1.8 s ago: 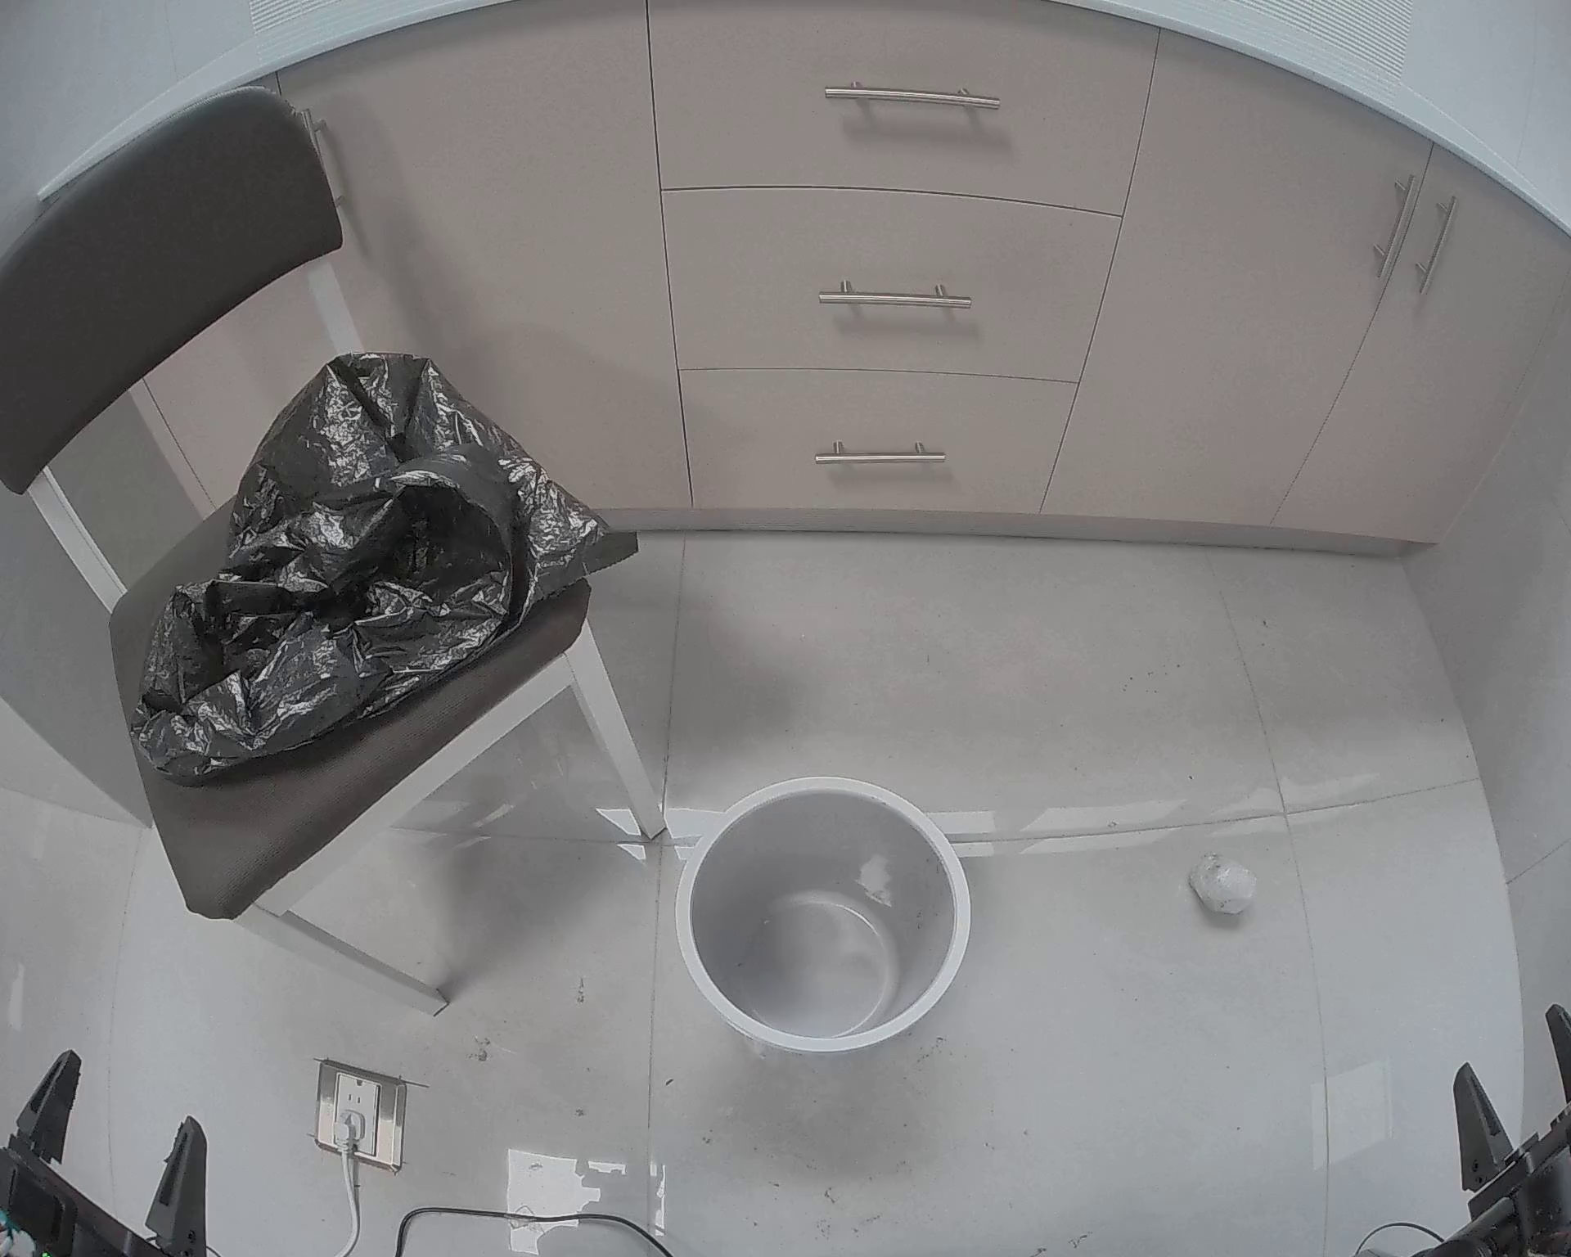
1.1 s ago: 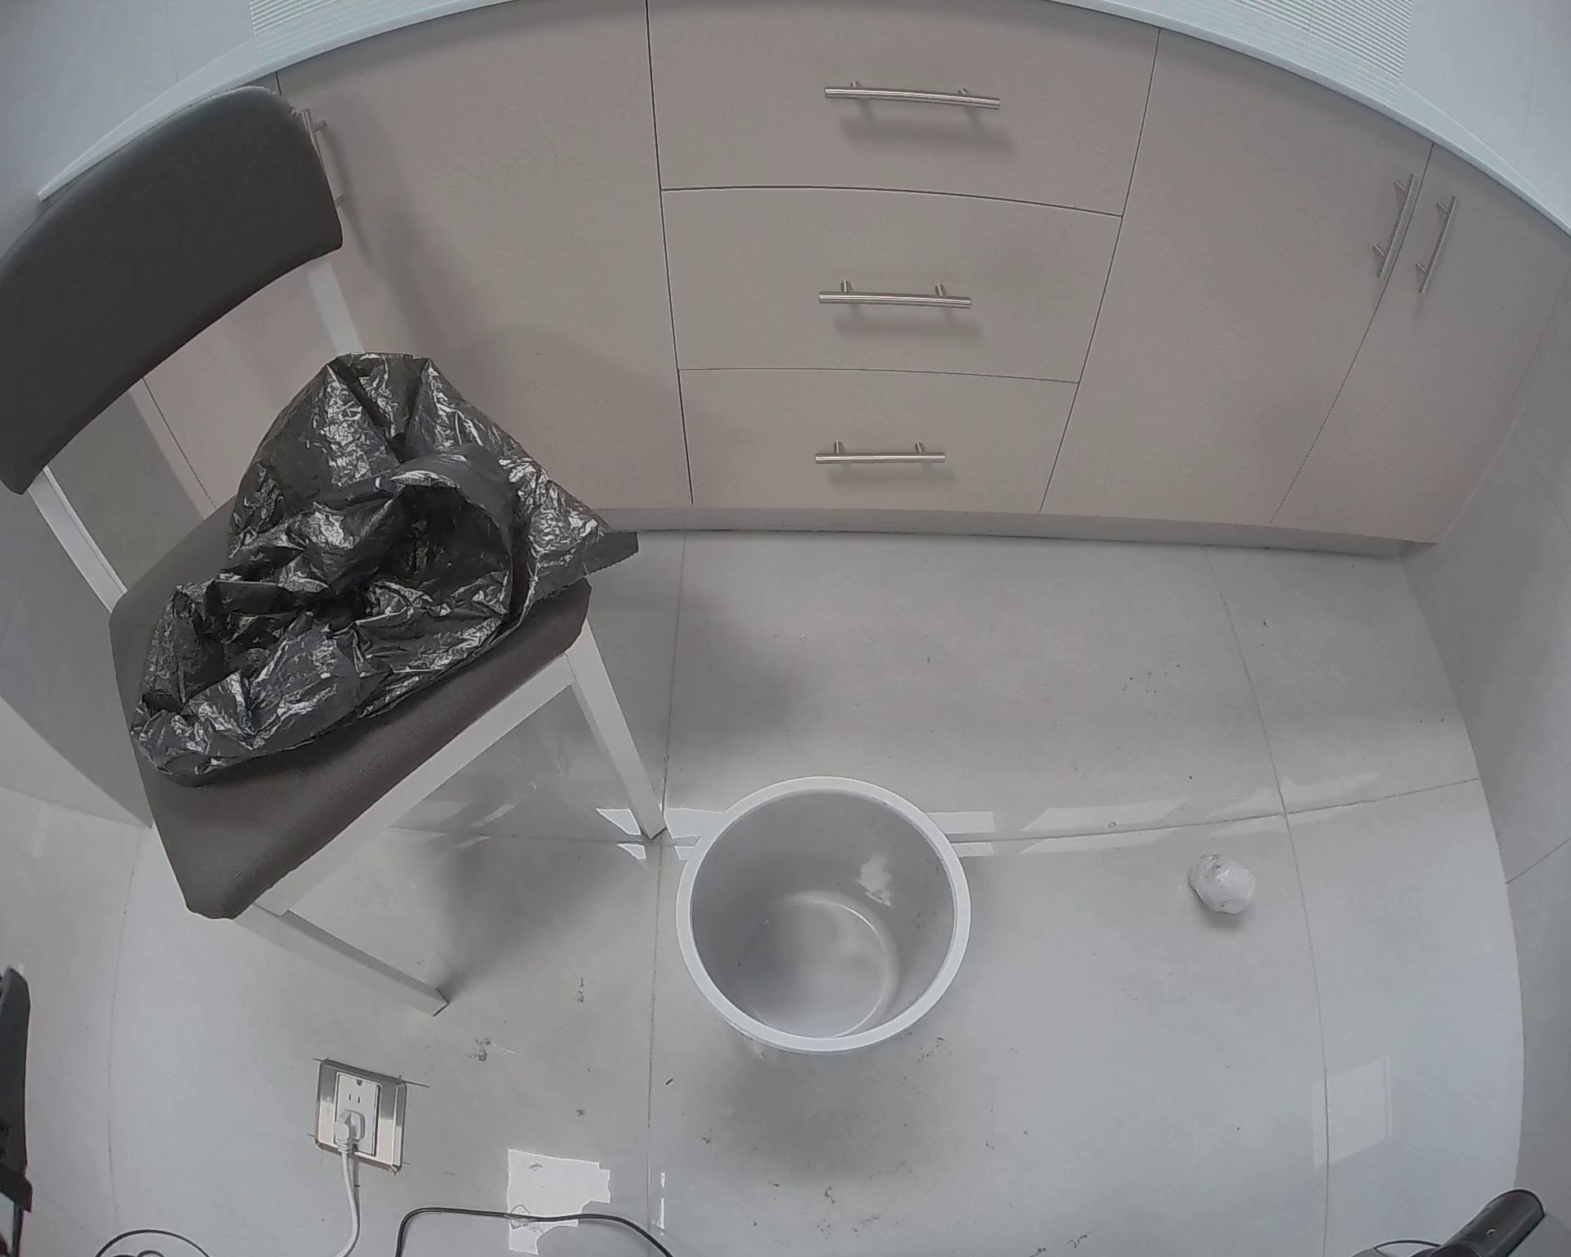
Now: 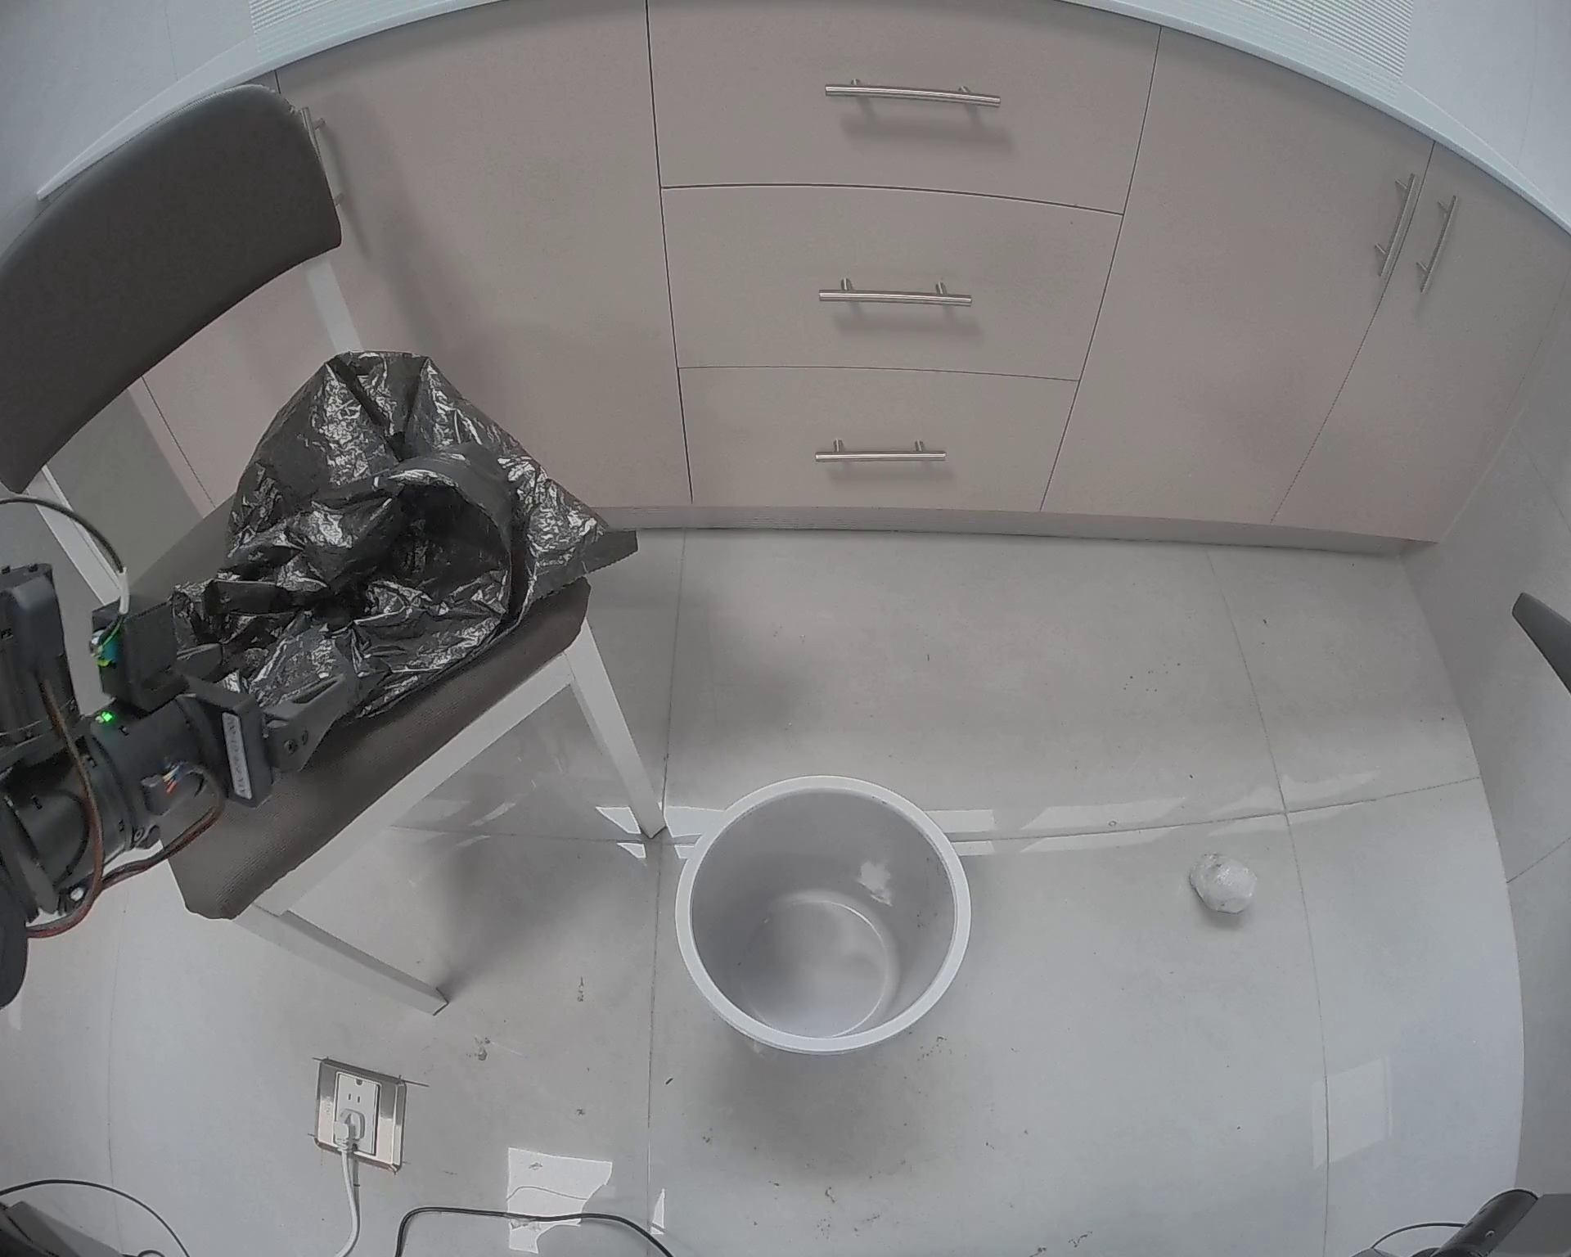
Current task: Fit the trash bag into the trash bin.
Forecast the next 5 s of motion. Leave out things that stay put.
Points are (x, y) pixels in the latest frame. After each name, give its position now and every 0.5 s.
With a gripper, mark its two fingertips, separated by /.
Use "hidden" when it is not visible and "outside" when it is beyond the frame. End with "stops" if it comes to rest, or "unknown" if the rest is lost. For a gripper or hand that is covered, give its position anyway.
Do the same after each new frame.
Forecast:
black plastic trash bag: (366, 570) (366, 570) (366, 570) (366, 570) (366, 570) (366, 570) (366, 570) (366, 566) (366, 562) (366, 558) (436, 563)
robot's left gripper: (217, 654)/(338, 684) (232, 607)/(351, 625) (116, 555)/(227, 553) (181, 498)/(286, 511) (304, 463)/(412, 520) (361, 438)/(471, 514) (349, 402)/(443, 494) (368, 402)/(459, 496) (411, 417)/(455, 466) (427, 434)/(431, 438) (382, 374)/(387, 374)
robot's right gripper: (1526, 601)/(1556, 644) (1507, 627)/(1541, 664) (1473, 665)/(1516, 693) (1449, 688)/(1499, 712) (1444, 691)/(1494, 714) (1446, 692)/(1496, 715) (1447, 691)/(1496, 715) stops

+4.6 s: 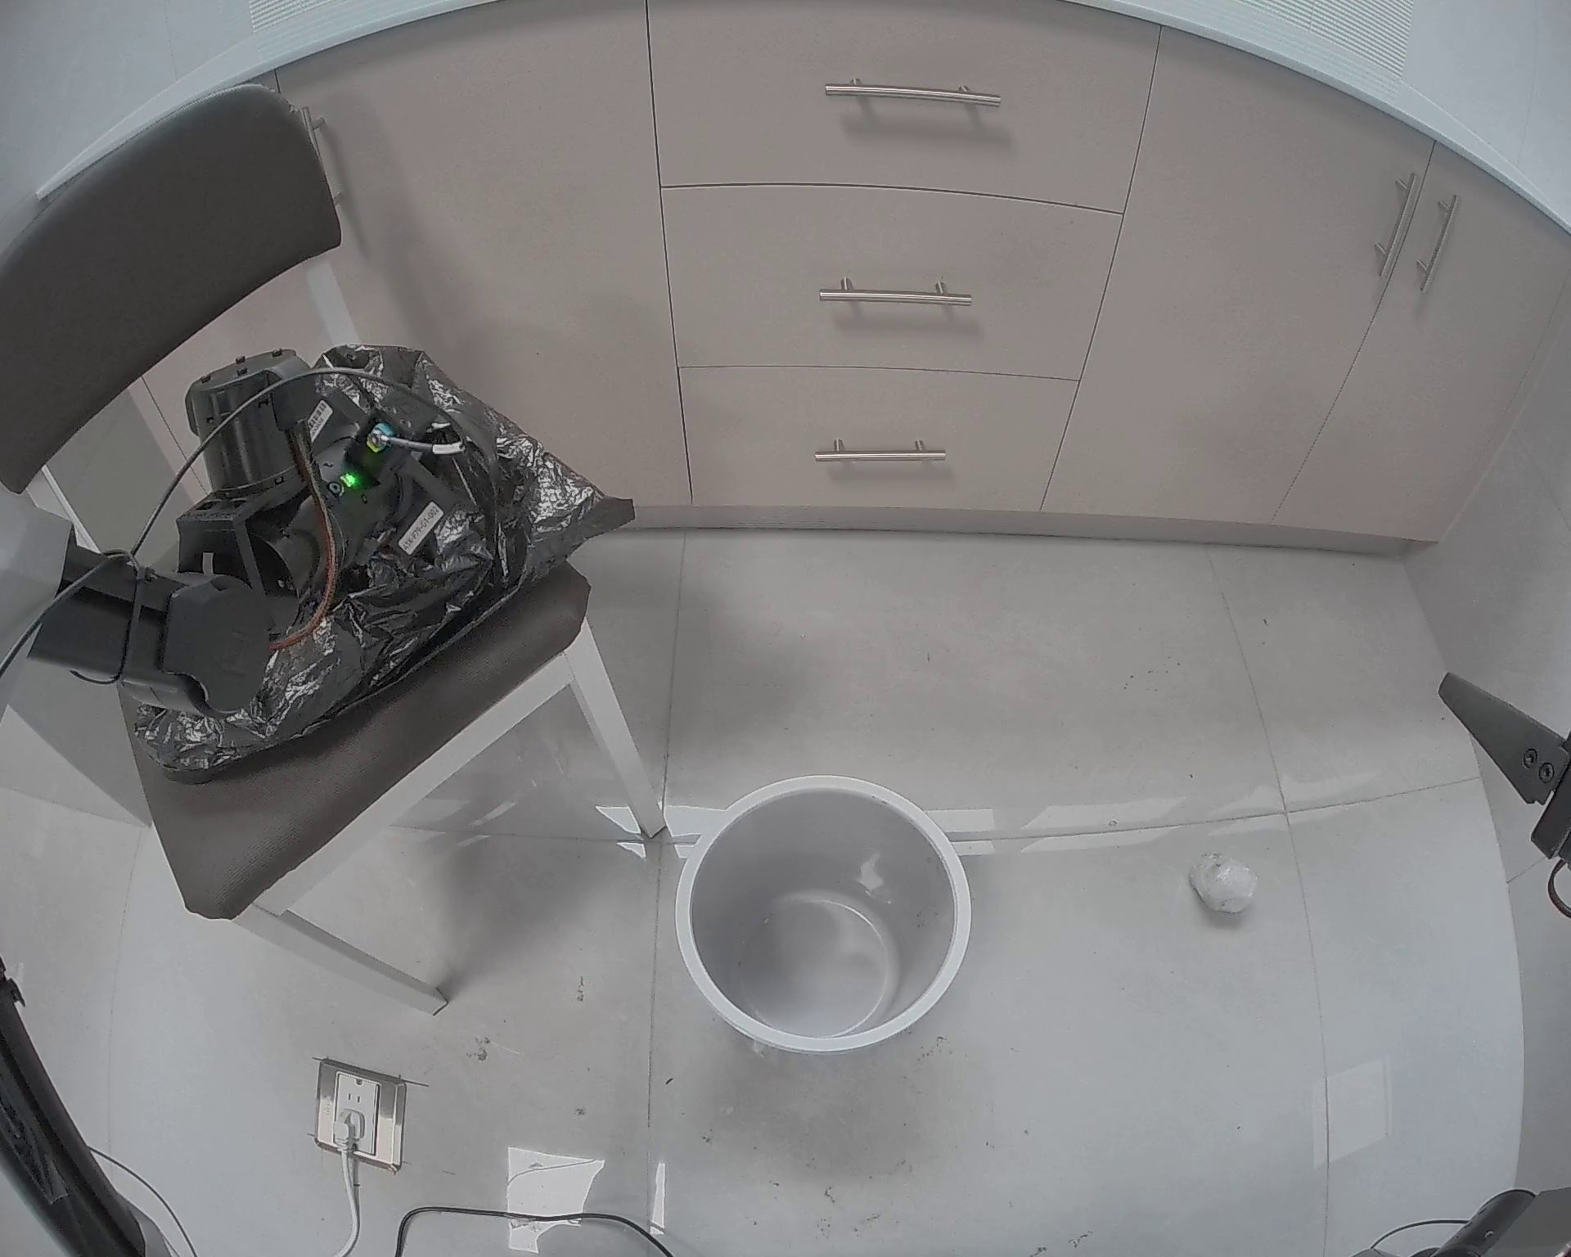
black plastic trash bag: (366, 557) (454, 564) (542, 572) (724, 566) (753, 541) (691, 529) (687, 545) stops
robot's left gripper: (423, 424)/(428, 428) (370, 376)/(375, 375) (467, 365)/(469, 357) (593, 284)/(597, 274) (587, 278)/(594, 270) (649, 313)/(656, 305) (654, 332)/(660, 324) (654, 334)/(660, 326) (645, 329)/(651, 321) (645, 329)/(651, 321) (645, 342)/(651, 334)
robot's right gripper: (1454, 680)/(1501, 705) (1452, 683)/(1500, 707) (1431, 710)/(1481, 726) (1355, 760)/(1413, 756) (1055, 902)/(1169, 850) (752, 1014)/(905, 932) (757, 922)/(915, 861) (749, 824)/(905, 784) (750, 743)/(901, 707) (747, 729)/(852, 704) (835, 728)/(842, 726)

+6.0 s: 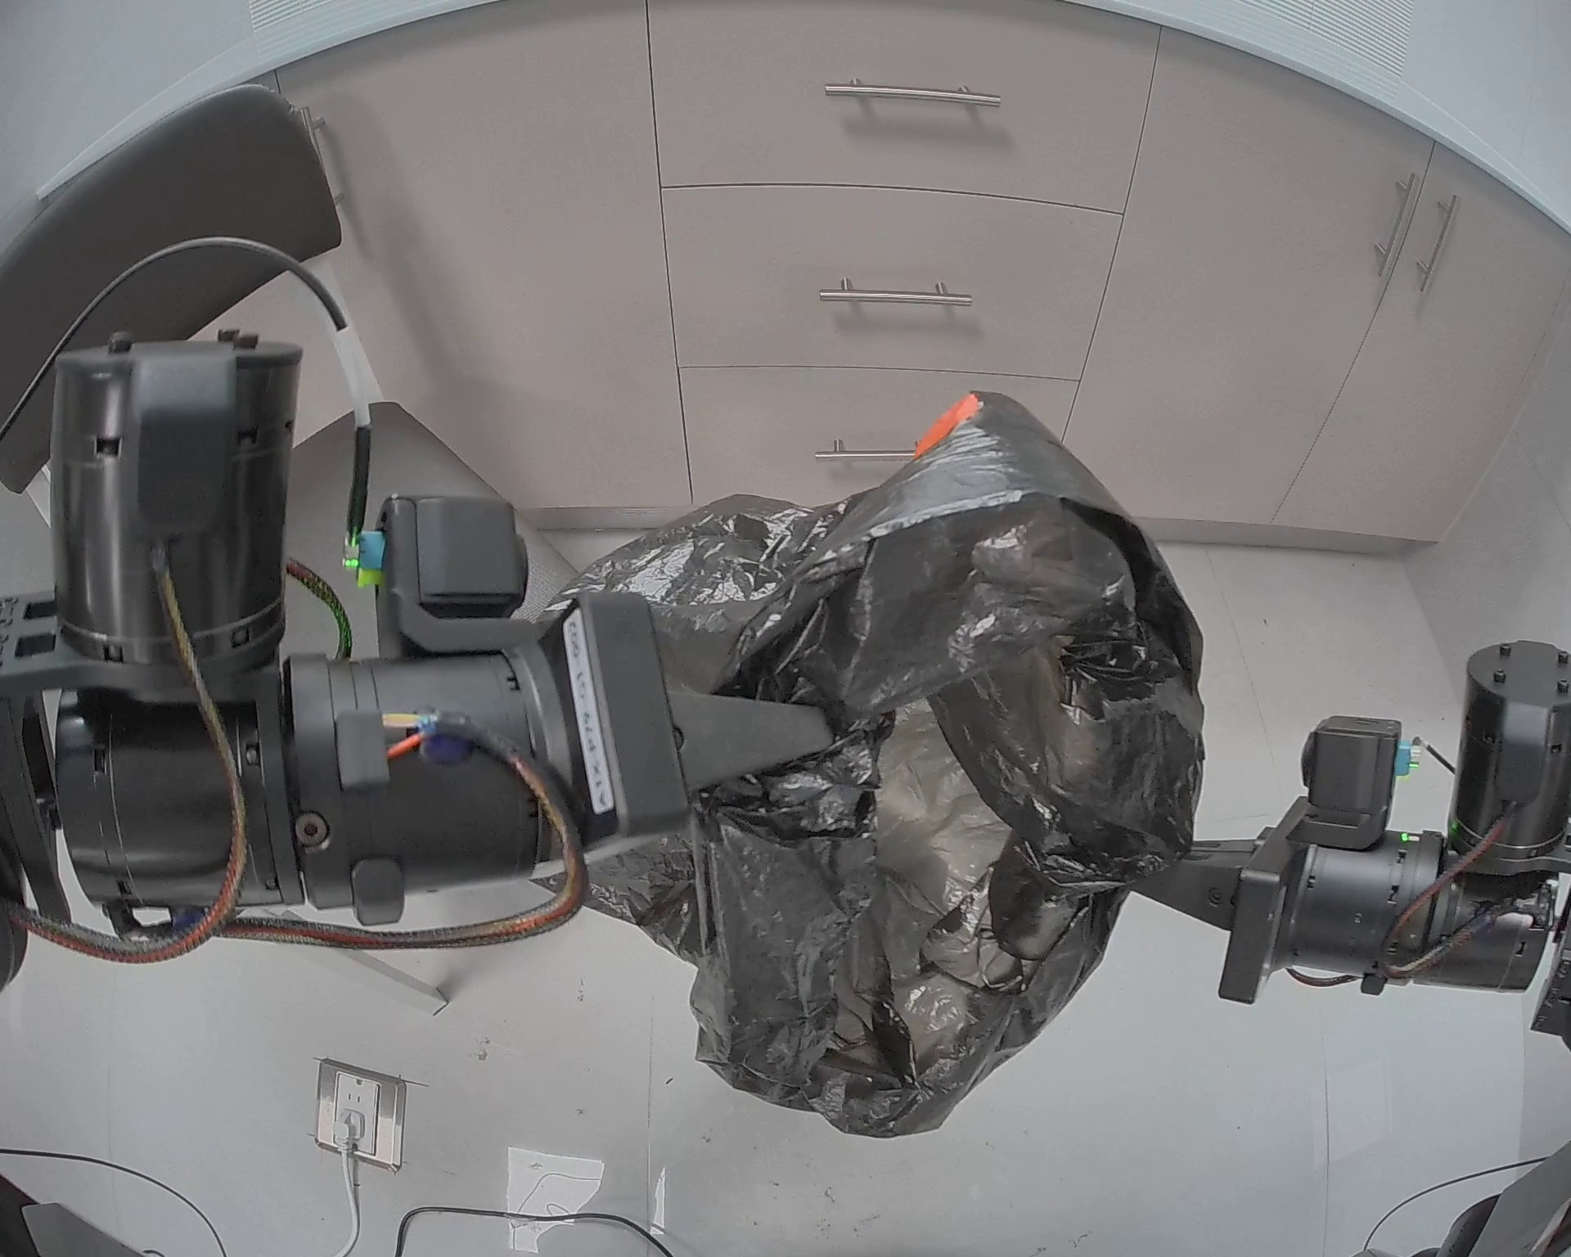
black plastic trash bag: (903, 756) (1056, 773) (1017, 822) (979, 872) (842, 810) (784, 812) (766, 835) (768, 872) (771, 891) stops
robot's left gripper: (817, 737)/(826, 733) (966, 728)/(974, 724) (947, 856)/(954, 852) (840, 850)/(846, 846) (721, 789)/(725, 785) (645, 777)/(648, 773) (622, 784)/(625, 780) (629, 826)/(632, 822) (624, 854)/(627, 850) stops
robot's right gripper: (1108, 853)/(1112, 850) (1251, 859)/(1255, 856) (1268, 845)/(1272, 842) (1122, 820)/(1126, 817) (937, 788)/(942, 785) (850, 803)/(856, 800) (816, 886)/(821, 883) (855, 985)/(860, 981) (878, 1050)/(883, 1047) (864, 1037)/(869, 1035) (757, 1030)/(877, 966)

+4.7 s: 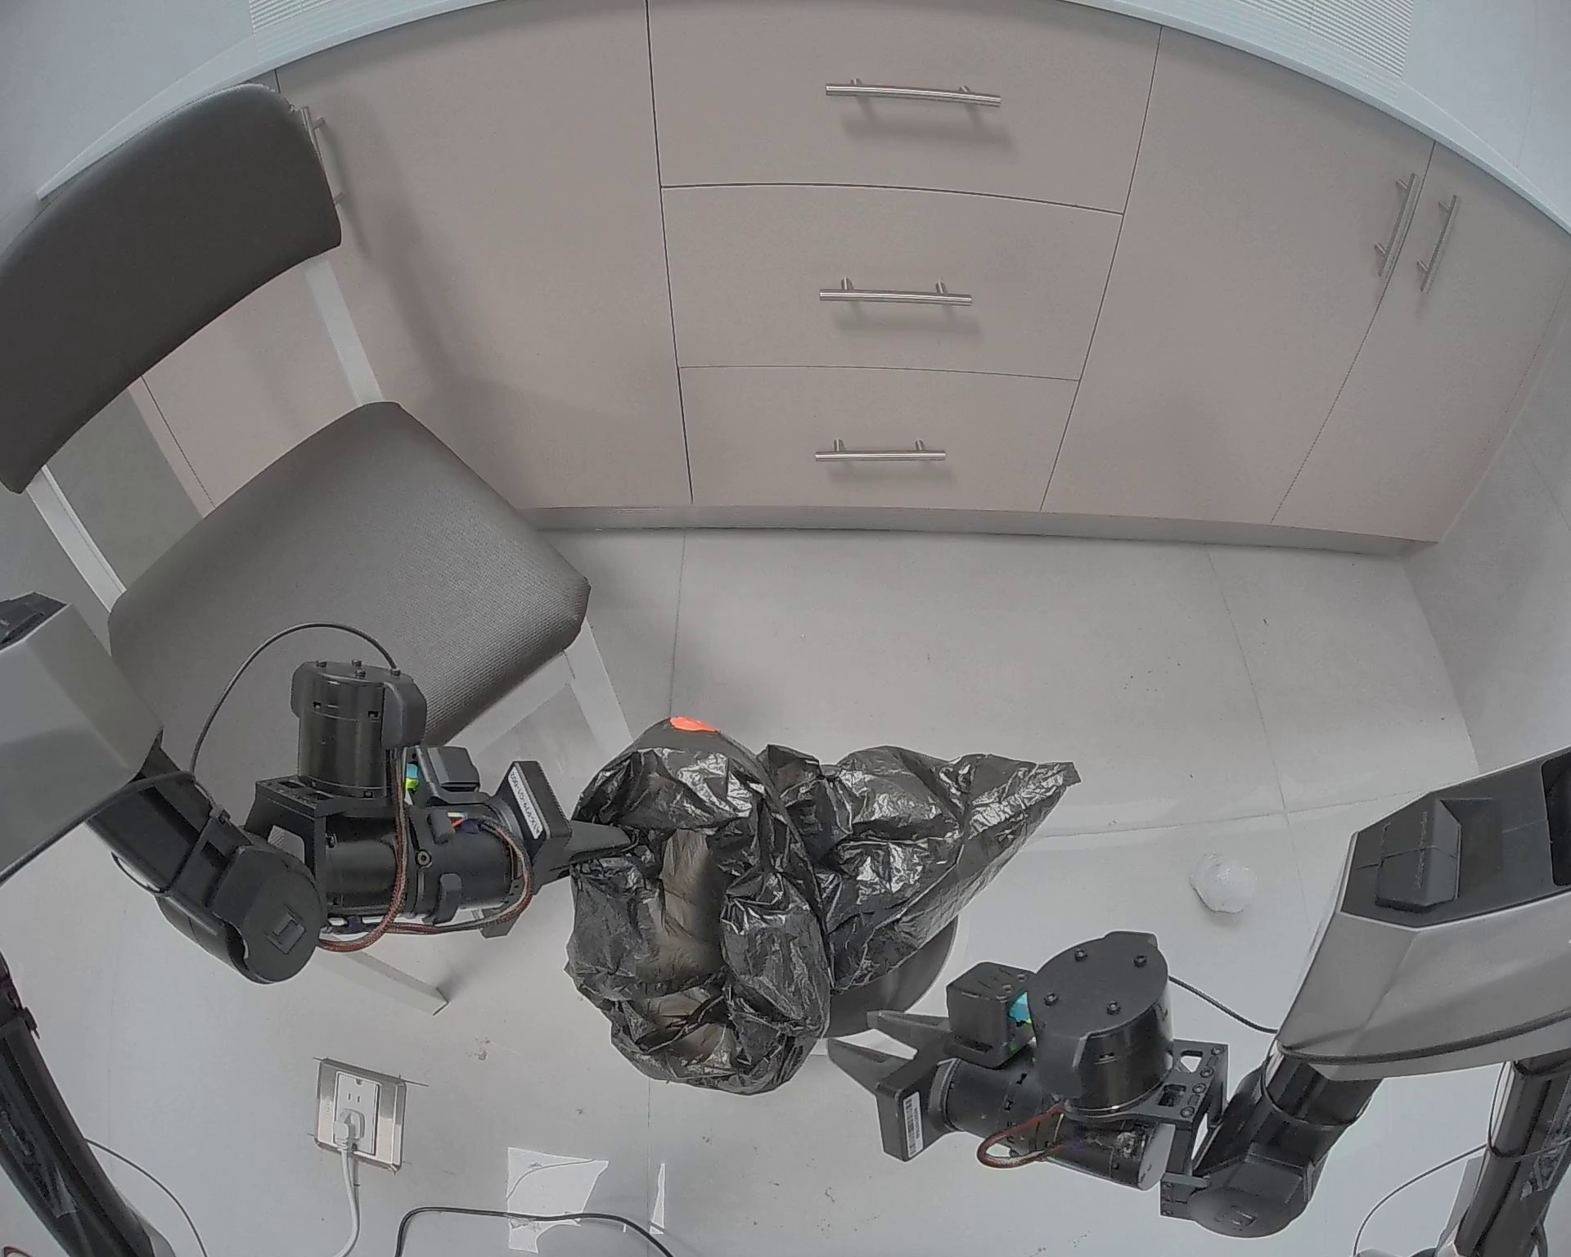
black plastic trash bag: (773, 896) (773, 898) (773, 899) (771, 901) (781, 906) (812, 940) (823, 968) (826, 962) (817, 959) stops
robot's left gripper: (623, 845)/(626, 841) (623, 845)/(625, 841) (623, 845)/(626, 841) (622, 847)/(625, 843) (622, 849)/(625, 845) (627, 854)/(630, 850) (645, 884)/(648, 880) (653, 901)/(657, 897) stops
robot's right gripper: (838, 1038)/(874, 1017) (729, 1004)/(850, 945) (708, 998)/(829, 941) (717, 977)/(803, 940) (781, 964)/(786, 962) (833, 1033)/(837, 1030) (858, 1084)/(862, 1081) (843, 1083)/(867, 1066) (813, 1079)/(910, 1011) (992, 877)/(1113, 838) (1027, 823)/(1153, 798)

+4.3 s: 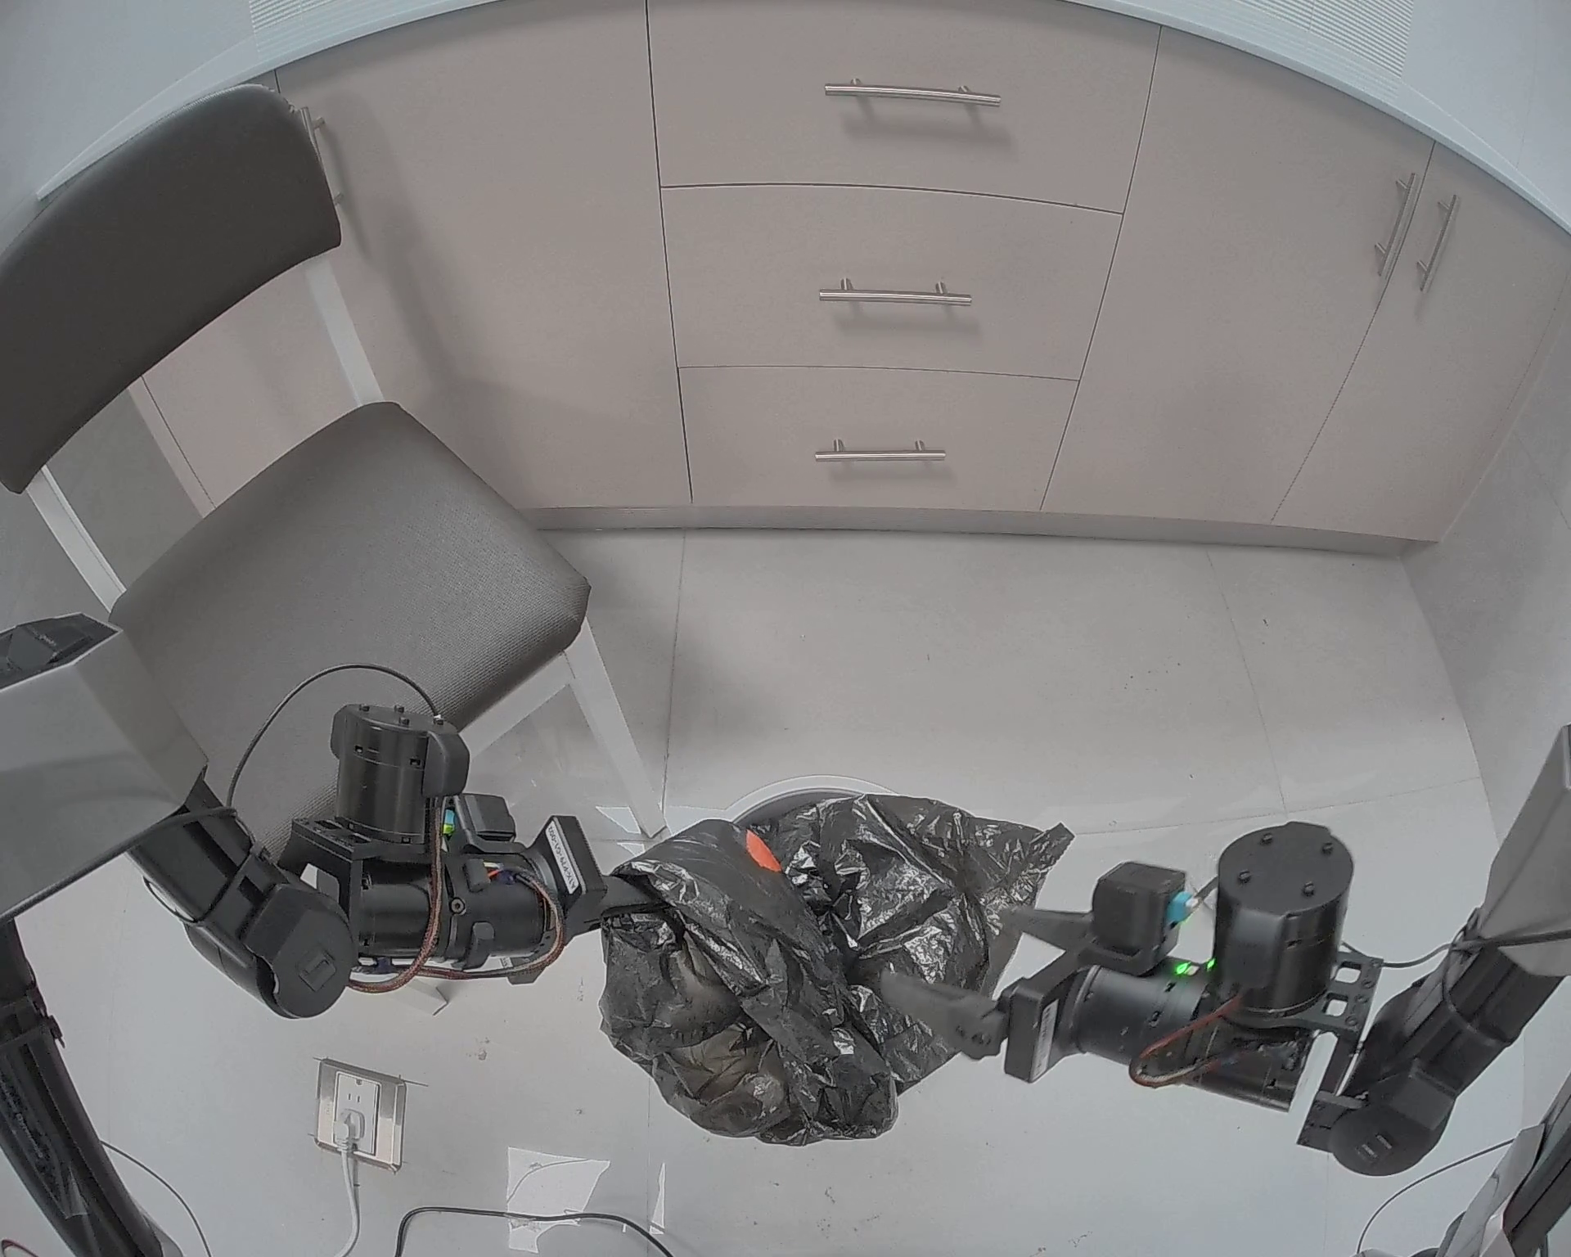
black plastic trash bag: (813, 957) (813, 957) (813, 957) (813, 957) (813, 957) (808, 960) (795, 965) (783, 971) stops
robot's right gripper: (892, 975)/(1004, 914) (1016, 842)/(1141, 812) (1035, 788)/(1160, 771) (1097, 749)/(1190, 740) (1094, 810)/(1101, 809) (1028, 843)/(1034, 841) (945, 847)/(951, 845) (894, 871)/(900, 869) (876, 882)/(882, 880) (872, 881)/(878, 880) (872, 851)/(877, 850)

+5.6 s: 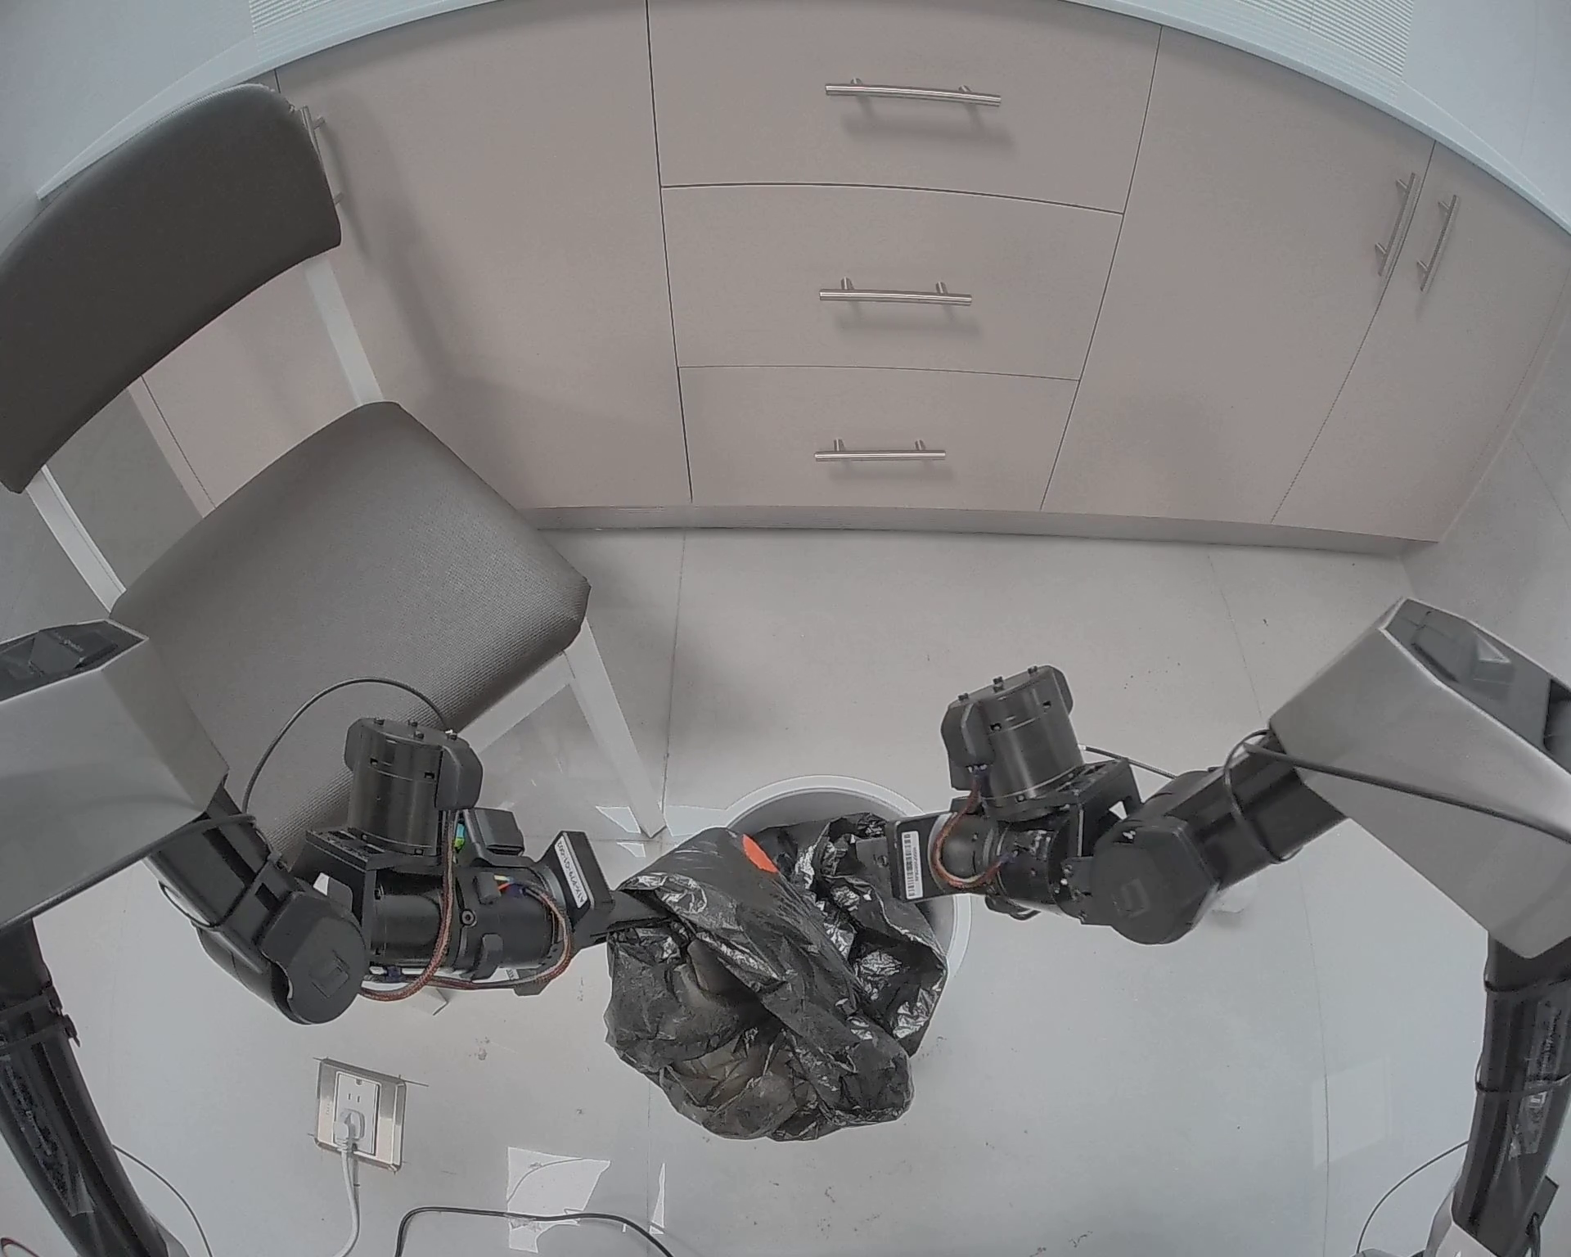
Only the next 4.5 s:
black plastic trash bag: (773, 975) (773, 975) (772, 975) (772, 975) (771, 975) (771, 976) (775, 973) (786, 965) (796, 956) (803, 950)
robot's left gripper: (659, 916)/(662, 913) (659, 911)/(662, 907) (658, 910)/(661, 907) (658, 910)/(662, 907) (658, 911)/(661, 908) (658, 911)/(661, 908) (658, 912)/(661, 908) (658, 896)/(661, 893) (673, 880)/(677, 878) (729, 820)/(733, 818)
robot's right gripper: (870, 844)/(965, 827) (774, 992)/(917, 932) (782, 997)/(917, 941) (781, 980)/(910, 933) (805, 986)/(932, 939) (821, 956)/(950, 913) (798, 954)/(923, 912) (852, 901)/(858, 899) (896, 880)/(902, 879) (942, 858)/(947, 857)

